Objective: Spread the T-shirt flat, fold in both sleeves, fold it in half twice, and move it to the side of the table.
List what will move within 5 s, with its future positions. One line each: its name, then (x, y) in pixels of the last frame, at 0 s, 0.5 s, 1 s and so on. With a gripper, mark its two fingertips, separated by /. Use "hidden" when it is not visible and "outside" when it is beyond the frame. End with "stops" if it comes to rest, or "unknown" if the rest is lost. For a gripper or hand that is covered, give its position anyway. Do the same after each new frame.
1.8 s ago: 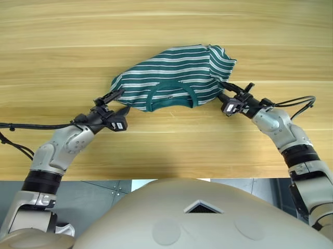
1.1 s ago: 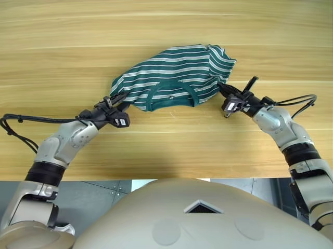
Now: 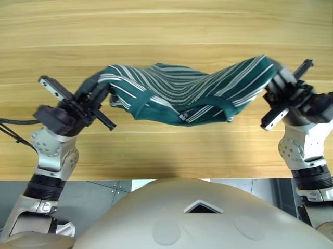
green striped T-shirt: (189, 92) (174, 39) (166, 2) (171, 48) (173, 77) (173, 78) (175, 76) (181, 71) (185, 69) stops
left gripper: (108, 71)/(111, 76) outside outside outside (122, 107)/(130, 119) (113, 86)/(131, 105) (109, 42)/(130, 62) (116, 37)/(136, 55) (120, 65)/(131, 83) (104, 82)/(111, 97) (105, 79)/(108, 94)
right gripper: (271, 60)/(265, 68) outside outside outside (231, 113)/(226, 123) (226, 94)/(217, 110) (208, 55)/(202, 71) (195, 24)/(186, 37) (206, 0)/(186, 10) (244, 0)/(219, 9) (263, 0)/(236, 7)

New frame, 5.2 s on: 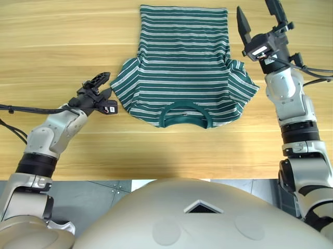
left gripper: (110, 73)/(111, 88) (116, 73)/(116, 86) (120, 79)/(120, 82) (127, 77)/(127, 80) (146, 79)/(146, 82) (156, 79)/(158, 86) (153, 76)/(159, 91) (150, 67)/(157, 84) (149, 66)/(156, 84) stops
right gripper: (266, 0)/(238, 6) (268, 0)/(241, 7) (269, 0)/(242, 7) (262, 1)/(239, 14) (257, 5)/(236, 21) (258, 6)/(237, 22) (258, 46)/(241, 61) (252, 100)/(243, 111) (251, 88)/(246, 96) (250, 77)/(249, 81) (244, 77)/(243, 81)

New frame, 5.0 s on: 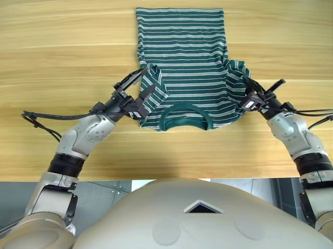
left gripper: (147, 67)/(155, 85) (150, 70)/(157, 87) (154, 72)/(162, 88) (153, 74)/(160, 89) (151, 74)/(159, 89) (153, 74)/(160, 88) (153, 78)/(159, 93) (153, 81)/(157, 95) (133, 42)/(149, 64) (135, 61)/(147, 79) (143, 93)/(147, 106)
right gripper: (244, 77)/(243, 81) (234, 69)/(233, 73) (215, 81)/(211, 89) (221, 57)/(209, 74) (233, 26)/(216, 49) (226, 31)/(214, 52) (228, 58)/(215, 78) (234, 84)/(219, 104) (279, 35)/(244, 61) (268, 52)/(241, 78) (244, 86)/(230, 109)

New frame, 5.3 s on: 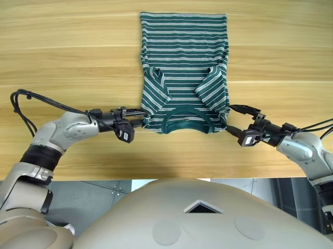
green striped T-shirt: (185, 72) (185, 72) (185, 74) (184, 78) (184, 67) (182, 57) (182, 56) (182, 56) (187, 70) (195, 94) (196, 94)
left gripper: (148, 112)/(147, 122) (149, 116)/(148, 119) (149, 117)/(148, 120) (146, 118)/(146, 122) (138, 77)/(140, 81) (144, 32)/(146, 35) (133, 32)/(142, 40) (94, 21)/(109, 28) (91, 13)/(107, 22) (111, 8)/(126, 20) (199, 64)/(200, 79)
right gripper: (229, 106)/(224, 127) (224, 111)/(222, 123) (223, 120)/(222, 124) (226, 118)/(225, 123) (239, 71)/(237, 76) (226, 24)/(223, 31) (225, 16)/(217, 31) (165, 49)/(165, 63) (170, 81)/(170, 96) (219, 114)/(213, 130) (250, 19)/(231, 37)

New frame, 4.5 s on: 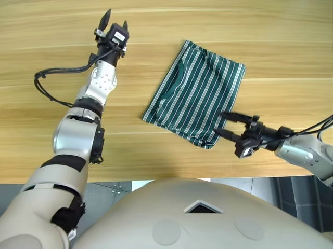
green striped T-shirt: (195, 94) (196, 94) (192, 92) (188, 90) (184, 88) (187, 87) (185, 87) (193, 91) (202, 95) (192, 90) (184, 90)
left gripper: (111, 8)/(126, 20) (199, 64)/(200, 79) (190, 61)/(192, 77) (182, 59)/(184, 74) (174, 54)/(177, 68) (170, 55)/(175, 68) (166, 54)/(173, 68) (153, 38)/(162, 53) (161, 30)/(169, 47) (194, 58)/(194, 73) (180, 66)/(183, 79)
right gripper: (219, 114)/(213, 130) (250, 19)/(231, 37) (252, 28)/(234, 44) (253, 37)/(238, 51) (234, 37)/(218, 52) (232, 46)/(218, 60) (220, 36)/(199, 59) (214, 75)/(201, 95) (223, 86)/(212, 105) (254, 19)/(226, 42) (251, 26)/(226, 47)

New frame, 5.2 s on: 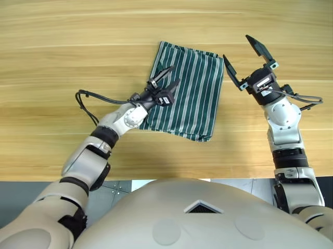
green striped T-shirt: (183, 92) (188, 98) (188, 98) (188, 98) (189, 101) (189, 101) (188, 101) (187, 102) (187, 96) (186, 88) (186, 79)
left gripper: (174, 66)/(180, 79) (131, 22)/(149, 38) (137, 126)/(136, 138) (154, 119)/(150, 133) (163, 128)/(158, 141) (167, 130)/(162, 136) (167, 130)/(164, 133) (165, 129)/(162, 133) (163, 115)/(161, 120) (159, 92)/(160, 100) (156, 70)/(159, 79)
right gripper: (246, 35)/(223, 54) (247, 58)/(228, 76) (233, 120)/(229, 136) (227, 116)/(225, 132) (227, 114)/(227, 131) (226, 119)/(226, 135) (223, 126)/(223, 140) (219, 133)/(220, 140) (217, 119)/(217, 124) (217, 92)/(216, 99) (217, 64)/(214, 74)

